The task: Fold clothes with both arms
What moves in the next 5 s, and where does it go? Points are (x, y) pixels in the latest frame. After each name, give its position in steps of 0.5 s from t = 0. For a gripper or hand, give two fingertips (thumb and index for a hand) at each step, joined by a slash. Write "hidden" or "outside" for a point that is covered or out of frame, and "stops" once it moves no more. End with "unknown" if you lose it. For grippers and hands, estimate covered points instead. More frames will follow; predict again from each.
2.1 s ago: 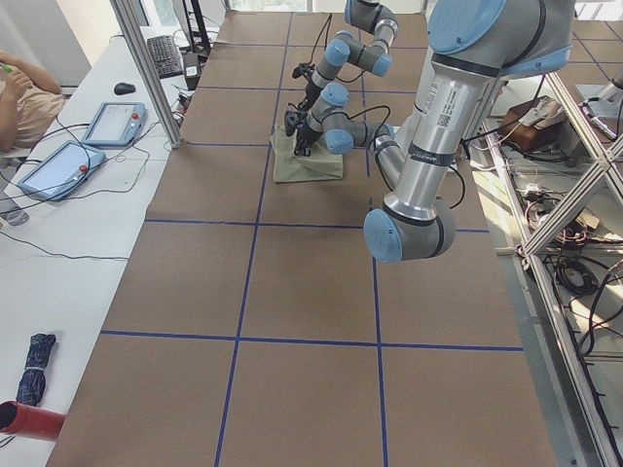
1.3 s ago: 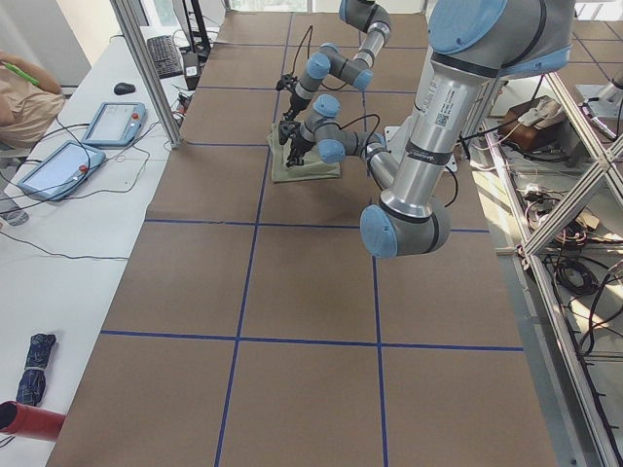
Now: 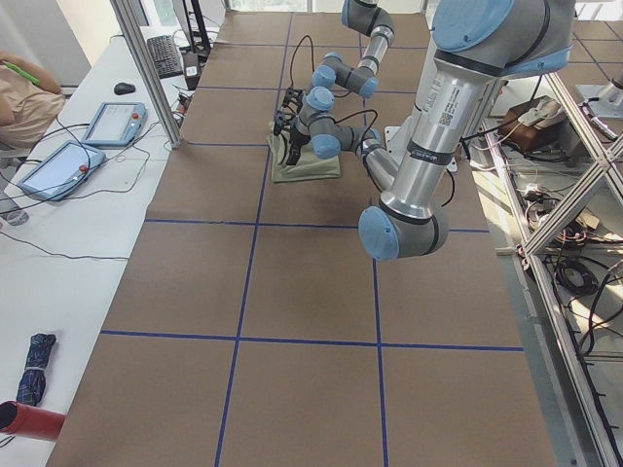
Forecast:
hand on the left: outside outside outside outside (4, 65)/(8, 61) (4, 70)/(8, 66) (9, 70)/(17, 65) (14, 70)/(24, 66) stops
robot's left gripper: (288, 164)/(291, 145) (288, 164)/(291, 145) (289, 169)/(292, 150) (285, 178)/(288, 160) (274, 186)/(276, 169) (251, 194)/(255, 178) (239, 177)/(249, 160) (218, 193)/(240, 178) (238, 270)/(259, 247) (279, 307)/(294, 277) (302, 328)/(313, 295)
robot's right gripper: (292, 139)/(297, 125) (266, 130)/(273, 115) (252, 112)/(259, 98) (255, 107)/(262, 94) (255, 107)/(262, 94) (256, 107)/(263, 94) (263, 88)/(266, 76) (272, 31)/(269, 20) (306, 16)/(305, 7) (320, 14)/(319, 6) (321, 14)/(320, 6)

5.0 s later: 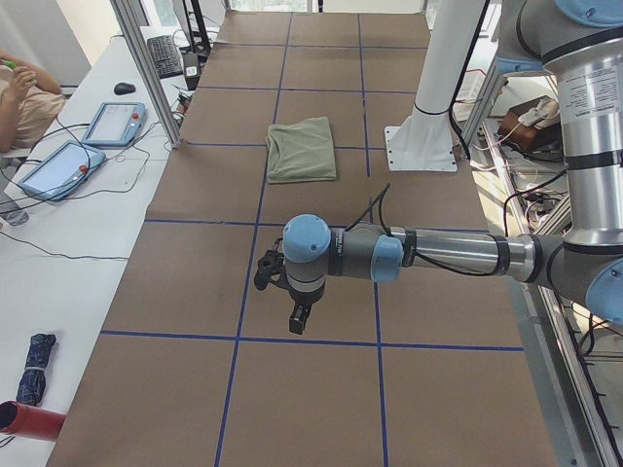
hand on the left: (17, 72)/(26, 67) (17, 72)/(27, 67) (17, 73)/(27, 68) (22, 75)/(31, 70) (32, 81)/(41, 75) (43, 86)/(50, 80) (50, 90)/(57, 84) (53, 90)/(60, 83) (55, 90)/(63, 82) (56, 87)/(64, 81) (57, 85)/(65, 79)
hand on the right: outside outside outside outside outside outside (48, 57)/(43, 48) (53, 60)/(47, 51) (56, 59)/(50, 51) (53, 48)/(49, 46) (51, 38)/(47, 42)
robot's left gripper: (301, 327)/(313, 294) (303, 335)/(316, 303) (302, 345)/(313, 310) (301, 347)/(309, 311) (297, 338)/(305, 302) stops

